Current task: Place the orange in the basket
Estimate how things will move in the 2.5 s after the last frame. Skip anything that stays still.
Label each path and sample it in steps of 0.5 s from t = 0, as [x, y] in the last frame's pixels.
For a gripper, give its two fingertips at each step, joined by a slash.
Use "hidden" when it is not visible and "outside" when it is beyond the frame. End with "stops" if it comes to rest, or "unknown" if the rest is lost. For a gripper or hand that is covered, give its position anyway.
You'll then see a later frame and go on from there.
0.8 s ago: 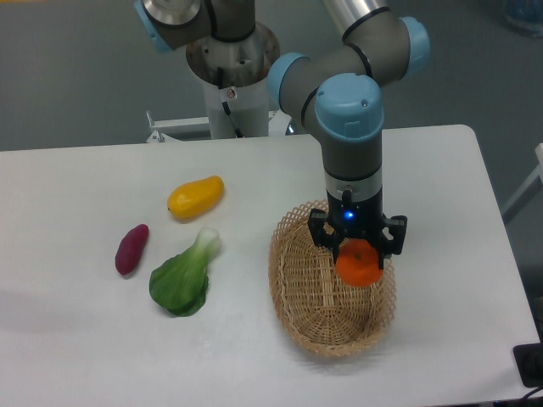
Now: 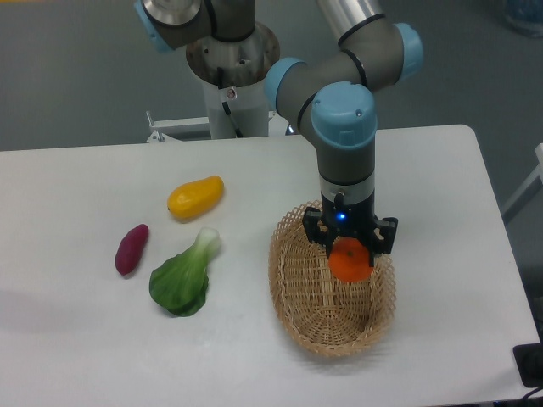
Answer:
orange: [351, 259] [338, 255] [331, 258] [330, 267] stops
black gripper: [328, 259]/[372, 264] [317, 254]/[357, 260] [312, 256]/[350, 262] [311, 264]/[350, 268] [311, 268]/[361, 270] [324, 267]/[380, 270]

